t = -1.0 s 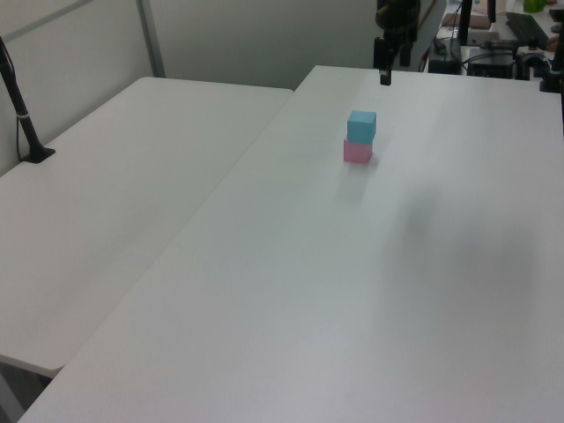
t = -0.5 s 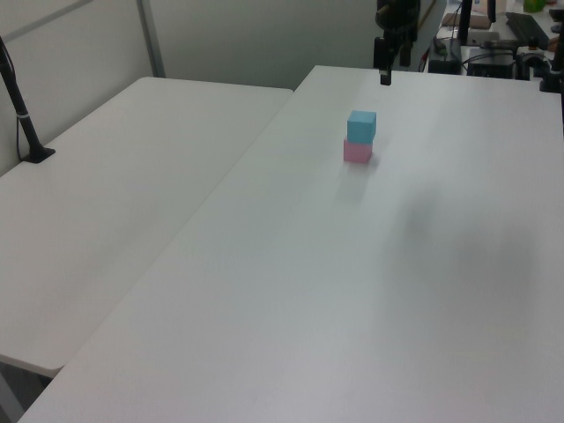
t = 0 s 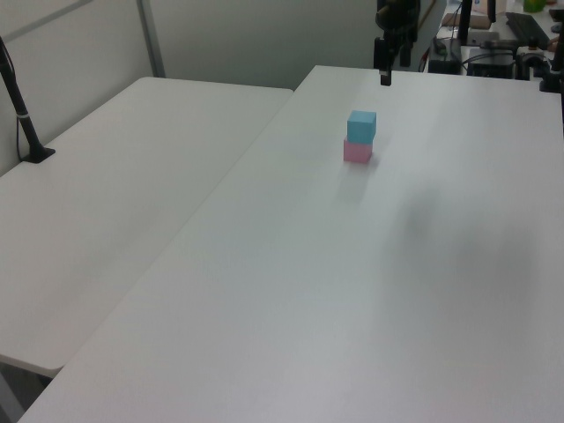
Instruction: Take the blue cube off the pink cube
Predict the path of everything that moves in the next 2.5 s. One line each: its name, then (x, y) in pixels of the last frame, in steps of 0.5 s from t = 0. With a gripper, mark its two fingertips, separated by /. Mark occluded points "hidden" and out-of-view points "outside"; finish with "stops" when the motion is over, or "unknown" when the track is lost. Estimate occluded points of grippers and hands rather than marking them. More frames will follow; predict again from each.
blue cube: (361, 128) (361, 128) (361, 128) (360, 129) (349, 140) (336, 167)
gripper: (405, 67)/(387, 85) (386, 80)/(373, 99) (378, 106)/(366, 125) (368, 122)/(359, 137) (353, 133)/(346, 145) (341, 169)/(334, 183)

